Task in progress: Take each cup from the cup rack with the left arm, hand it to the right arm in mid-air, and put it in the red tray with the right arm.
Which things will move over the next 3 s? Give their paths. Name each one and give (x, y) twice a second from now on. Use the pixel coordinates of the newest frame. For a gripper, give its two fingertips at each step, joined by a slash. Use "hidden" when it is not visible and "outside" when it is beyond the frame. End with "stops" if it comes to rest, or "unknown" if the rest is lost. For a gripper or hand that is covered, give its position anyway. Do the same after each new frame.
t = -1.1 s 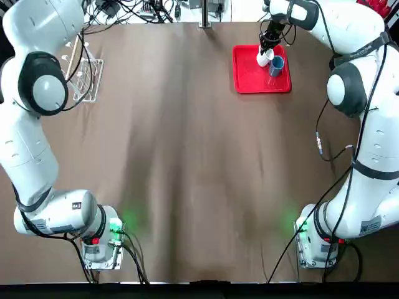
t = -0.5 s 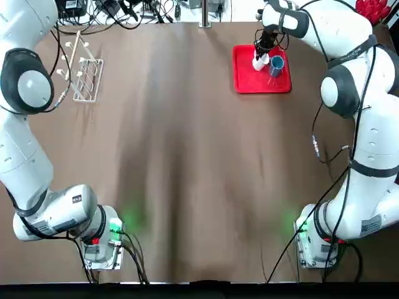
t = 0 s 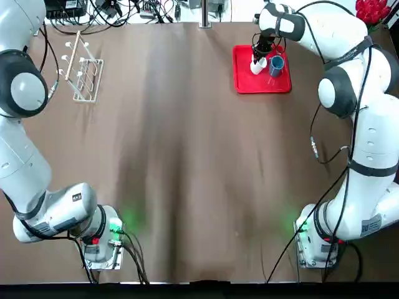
left gripper: (108, 14)/(120, 14) (100, 11)/(112, 13) outside outside outside outside outside
right gripper: (255, 63)/(259, 60) (253, 63)/(259, 63) (257, 49)/(267, 50) (261, 35)/(276, 35) outside outside outside

